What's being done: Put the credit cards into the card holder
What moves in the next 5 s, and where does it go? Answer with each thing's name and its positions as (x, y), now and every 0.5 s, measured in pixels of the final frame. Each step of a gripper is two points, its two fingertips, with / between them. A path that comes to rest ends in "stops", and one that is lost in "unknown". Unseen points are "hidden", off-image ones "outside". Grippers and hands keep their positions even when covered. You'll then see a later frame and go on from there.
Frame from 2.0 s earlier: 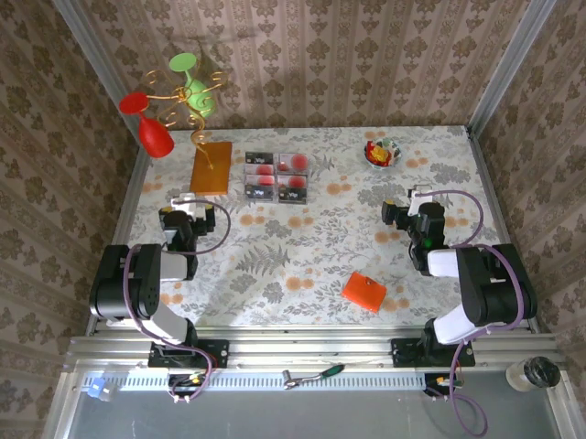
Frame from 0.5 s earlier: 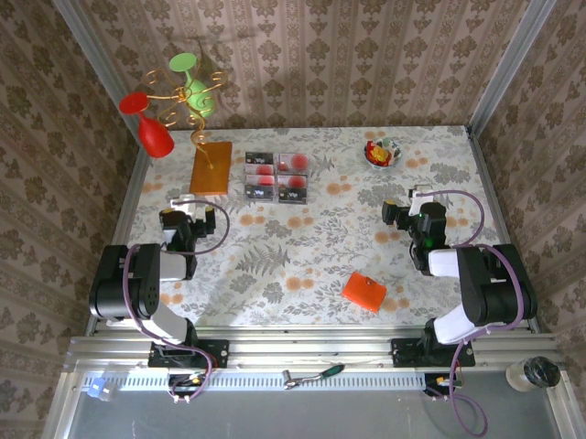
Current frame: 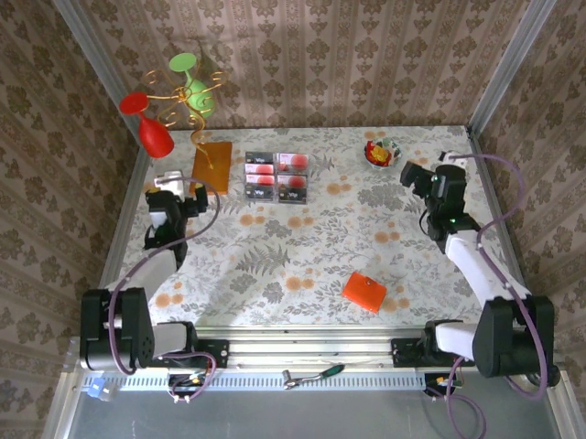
orange card holder wallet: (364, 292) (364, 292) (364, 292) (354, 284) (337, 272) (327, 264) (324, 261) stops
robot's left gripper: (162, 188)/(197, 185) (206, 205)/(239, 201) (234, 212)/(268, 211) (233, 212)/(267, 211) (232, 215)/(266, 214) (224, 219)/(258, 216) (226, 222)/(260, 219) (231, 226)/(264, 224) stops
robot's right gripper: (414, 166)/(446, 178) (369, 233)/(395, 245) (371, 268)/(402, 282) (350, 292)/(381, 303) (319, 282)/(348, 294) (290, 268)/(318, 278) (319, 267)/(345, 280) (323, 266)/(337, 275) (325, 270)/(338, 278) (328, 271)/(337, 277) (329, 272)/(334, 276)

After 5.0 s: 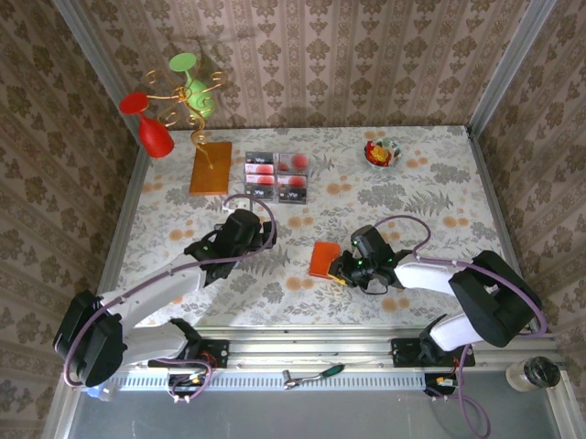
orange card holder wallet: (324, 260) (320, 256) (296, 223) (287, 223) (279, 223) (278, 222) (278, 222) (280, 226) (282, 228) (284, 230) (283, 225)
robot's left gripper: (234, 226)/(268, 225) (235, 228)/(268, 224) (252, 221)/(274, 208) (268, 211)/(280, 199) (276, 213)/(283, 204) (272, 215)/(277, 208) (274, 212)/(275, 211) (276, 215)/(277, 214) (279, 218)/(281, 217) (282, 220)/(283, 219) (282, 225)/(283, 224)
robot's right gripper: (329, 272)/(334, 276) (328, 268)/(328, 268) (305, 236)/(305, 237) (292, 236)/(292, 237) (290, 236)/(290, 236) (290, 236)/(290, 236) (289, 236)/(292, 238) (302, 226)/(316, 229) (291, 232)/(306, 232) (293, 228)/(304, 227) (296, 235)/(297, 235)

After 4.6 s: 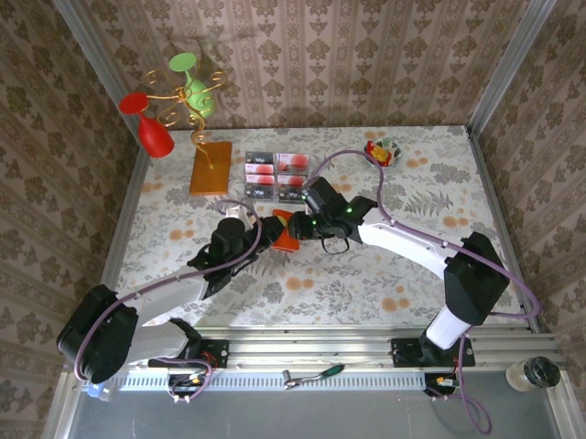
orange card holder wallet: (285, 230) (283, 224) (281, 218) (281, 212) (284, 206) (282, 202) (282, 200) (282, 198) (283, 197) (283, 200) (282, 216)
robot's left gripper: (282, 220)/(283, 219) (282, 226)/(283, 225) (280, 216)/(281, 215) (276, 201)/(277, 200) (278, 197)/(278, 196) (277, 195)/(278, 193) (277, 191)/(277, 190) (279, 189)/(279, 188) (279, 188)/(279, 187) (280, 192)/(280, 186) (271, 212)/(276, 201)
robot's right gripper: (293, 228)/(303, 228) (299, 239)/(300, 239) (322, 250)/(330, 251) (296, 211)/(313, 219) (297, 205)/(305, 211) (300, 207)/(307, 213) (296, 200)/(300, 206) (297, 199)/(298, 201) (296, 201)/(297, 203) (296, 202)/(296, 202) (299, 215)/(299, 215)

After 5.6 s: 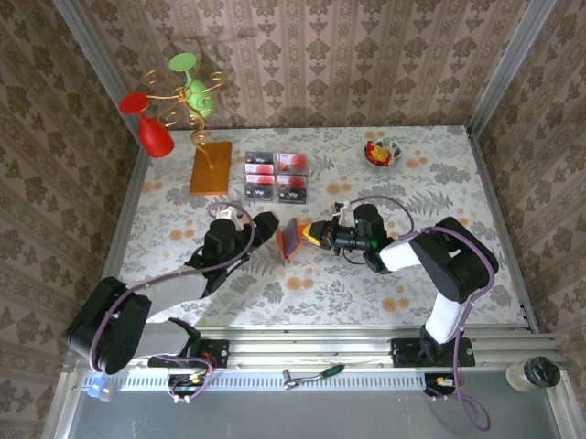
orange card holder wallet: (289, 240) (291, 245) (292, 251) (290, 254) stops
robot's left gripper: (266, 226)/(277, 216) (265, 230)/(283, 224) (274, 236)/(297, 238) (258, 242)/(282, 246) (247, 252)/(271, 255) stops
robot's right gripper: (303, 232)/(303, 232) (308, 248)/(308, 248) (308, 247)/(308, 247) (310, 250)/(310, 251) (313, 253)/(314, 253) (318, 256)/(319, 258) (328, 240)/(330, 241) (305, 247)/(306, 247) (309, 257)/(309, 257) (309, 258)/(310, 258) (309, 249)/(309, 249)

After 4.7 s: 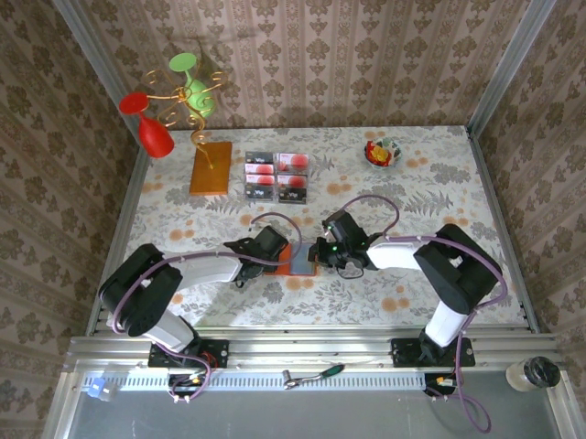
robot's left gripper: (246, 250)/(269, 254) (246, 250)/(269, 254) (245, 250)/(269, 254) (246, 250)/(269, 254) (245, 249)/(268, 253) (244, 249)/(267, 252) (241, 249)/(265, 251) (248, 257)/(268, 258) (256, 247)/(277, 248) (260, 247)/(282, 249) (258, 254)/(281, 257)
robot's right gripper: (309, 257)/(310, 257) (313, 249)/(313, 250) (327, 257)/(327, 257) (312, 245)/(313, 245) (297, 250)/(297, 250) (285, 257)/(286, 257) (283, 257)/(284, 257) (286, 245)/(287, 245) (307, 242)/(308, 242) (311, 249)/(312, 249) (311, 251)/(312, 252)

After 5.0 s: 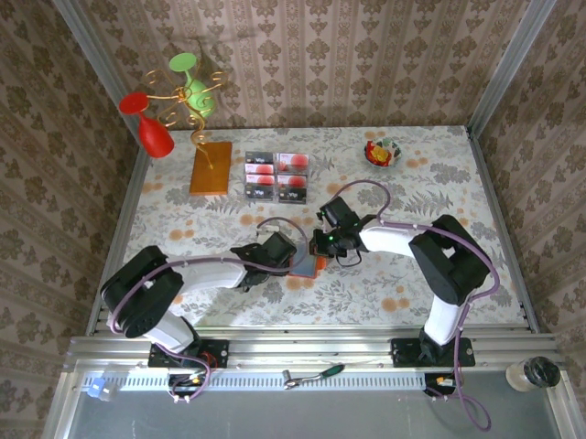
robot's left gripper: (258, 254)/(281, 257) (262, 252)/(286, 254) (266, 252)/(288, 255) (267, 258)/(285, 260) (267, 257)/(284, 260) (268, 258)/(284, 260) (268, 258)/(284, 260) (267, 253)/(286, 255) (250, 246)/(271, 246) (242, 249)/(264, 249) (243, 255)/(264, 255)
robot's right gripper: (311, 251)/(312, 252) (309, 251)/(310, 252) (307, 252)/(308, 252) (305, 250)/(306, 250) (300, 244)/(310, 245) (299, 245)/(313, 248) (299, 247)/(313, 250) (294, 245)/(307, 249) (280, 242)/(294, 246) (270, 245)/(285, 250) (269, 244)/(284, 250)

